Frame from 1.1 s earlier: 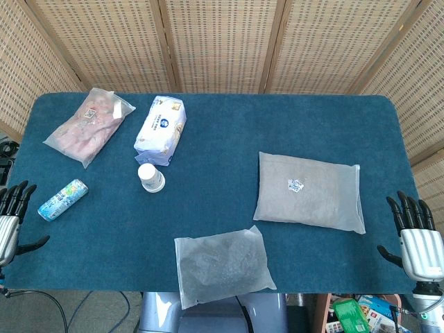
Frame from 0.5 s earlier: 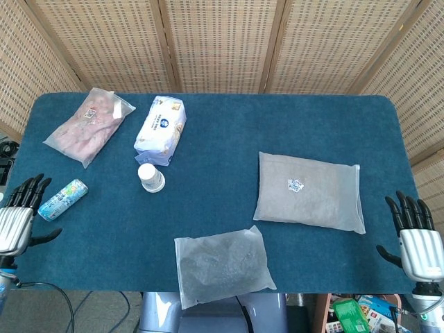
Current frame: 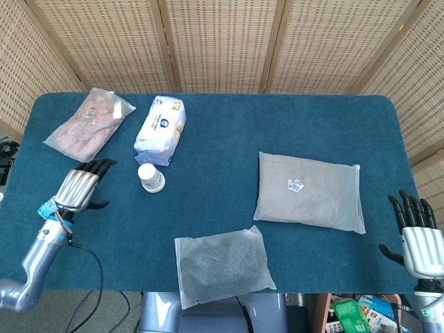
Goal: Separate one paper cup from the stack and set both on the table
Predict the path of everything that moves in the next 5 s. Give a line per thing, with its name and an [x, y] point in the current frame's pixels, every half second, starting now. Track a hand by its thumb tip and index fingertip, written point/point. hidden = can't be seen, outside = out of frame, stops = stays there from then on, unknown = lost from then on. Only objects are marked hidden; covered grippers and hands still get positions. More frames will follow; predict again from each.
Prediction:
stack of white paper cups: [151, 178] [151, 178] [152, 178] [154, 177] [157, 175] [173, 179] [206, 186] [237, 189] [251, 191] [257, 189] [257, 189]
single white paper cup: [153, 180] [153, 180] [153, 180] [155, 179] [160, 177] [178, 180] [212, 188] [242, 191] [257, 194] [262, 192] [263, 192]
left robot hand: [109, 202]/[117, 162] [133, 191]/[142, 157] [142, 189]/[150, 160] [149, 185]/[154, 158] [152, 183]/[154, 157] [165, 186]/[163, 161] [196, 192]/[197, 167] [226, 194]/[227, 169] [242, 197]/[243, 172] [250, 196]/[250, 170] [250, 196]/[250, 171]
right robot hand: [379, 245]/[389, 196] [382, 244]/[393, 194] [383, 243]/[395, 193] [384, 242]/[396, 193] [383, 240]/[394, 191] [371, 231]/[373, 187] [339, 206]/[328, 179] [300, 198]/[285, 180] [281, 201]/[267, 187] [277, 202]/[265, 189] [270, 203]/[261, 191]

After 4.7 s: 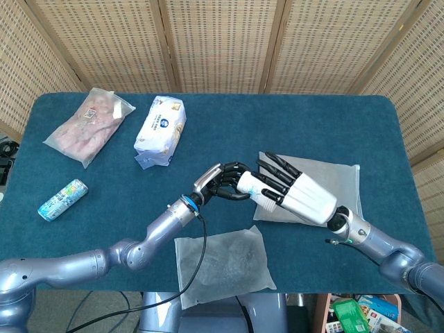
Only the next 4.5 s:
stack of white paper cups: [257, 189] [257, 189] [256, 188] [255, 187] [227, 170] [180, 155] [146, 171] [146, 180] [156, 188] [156, 188]
single white paper cup: [263, 192] [263, 191] [264, 191] [265, 191] [293, 196] [313, 200] hidden hidden [330, 214] [316, 237]
left robot hand: [250, 196]/[250, 171] [250, 196]/[250, 171] [250, 195]/[250, 171] [249, 194]/[249, 170] [221, 177]/[219, 154] [175, 163]/[173, 139] [142, 178]/[144, 153] [142, 186]/[144, 164] [143, 188]/[146, 145] [102, 172]/[96, 127]
right robot hand: [272, 203]/[262, 191] [269, 203]/[259, 191] [269, 203]/[260, 192] [270, 203]/[261, 192] [293, 202]/[285, 190] [312, 203]/[303, 190] [314, 208]/[305, 202] [313, 212]/[302, 206] [312, 209]/[288, 189] [343, 207]/[321, 174]

